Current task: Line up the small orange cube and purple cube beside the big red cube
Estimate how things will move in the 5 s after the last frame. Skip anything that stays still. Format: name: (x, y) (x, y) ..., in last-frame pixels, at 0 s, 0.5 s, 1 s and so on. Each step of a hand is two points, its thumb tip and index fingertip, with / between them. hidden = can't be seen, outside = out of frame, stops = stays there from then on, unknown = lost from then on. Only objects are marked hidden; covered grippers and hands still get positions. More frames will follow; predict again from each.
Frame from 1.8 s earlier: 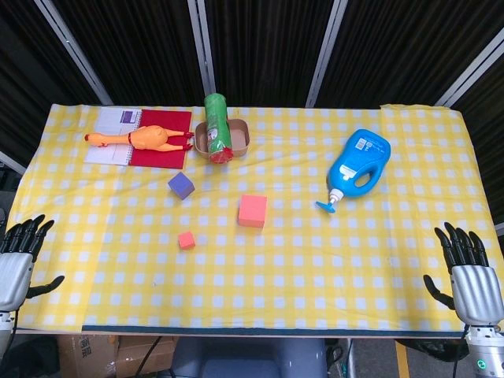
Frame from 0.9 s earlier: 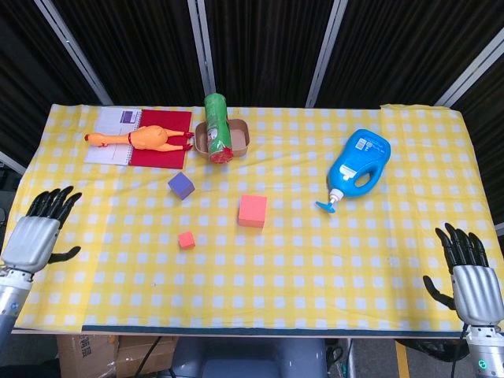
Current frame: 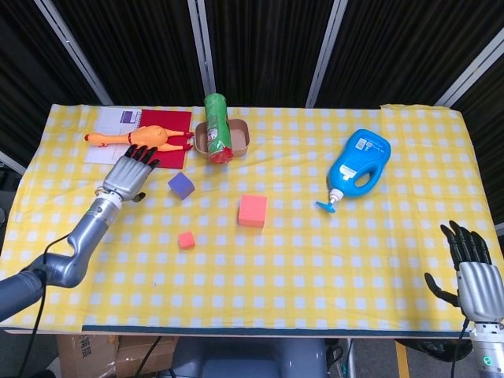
purple cube: (181, 186) (181, 186) (180, 187) (188, 195) (202, 203) (215, 206) (223, 207) (227, 209) stops
left robot hand: (144, 195)/(158, 161) (165, 196)/(181, 168) (173, 197)/(188, 172) (181, 204)/(192, 181) (197, 212)/(203, 190) (211, 216)/(216, 193) (220, 218)/(225, 194) (225, 219)/(229, 196) (226, 221)/(230, 195) (218, 221)/(224, 191) (191, 231)/(200, 202)

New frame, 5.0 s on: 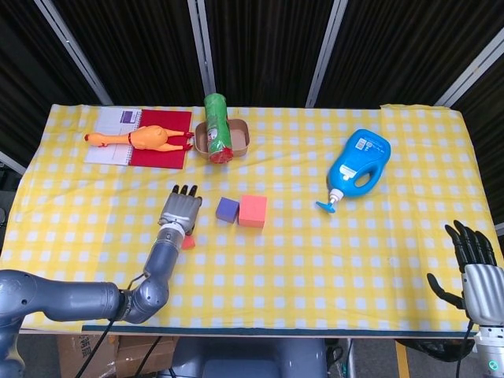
small orange cube: (187, 240) hidden hidden hidden hidden (187, 240) (187, 240) (186, 235) (191, 215) (204, 206) (213, 209)
left robot hand: (191, 231)/(200, 202) (202, 235)/(213, 206) (211, 238)/(222, 209) (207, 236)/(218, 207) (188, 244)/(195, 215) (177, 250)/(180, 222) (182, 252)/(184, 228) (183, 244)/(185, 225) (187, 224)/(191, 206) (200, 214)/(206, 197) (208, 216)/(215, 200)

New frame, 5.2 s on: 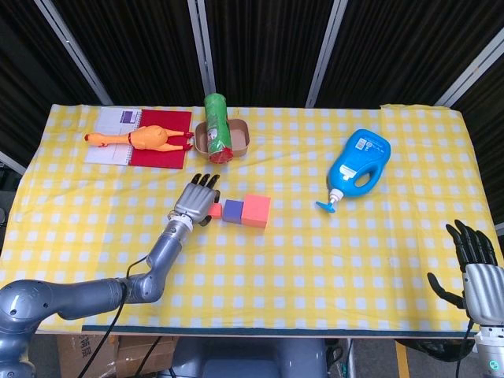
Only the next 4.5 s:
left robot hand: (209, 218)/(217, 202) (206, 220)/(215, 195) (195, 217)/(204, 192) (189, 224)/(198, 201) (199, 227)/(208, 205) (200, 229)/(209, 207) (202, 229)/(211, 208) (194, 228)/(203, 205) (181, 225)/(188, 193) (139, 225)/(139, 174)

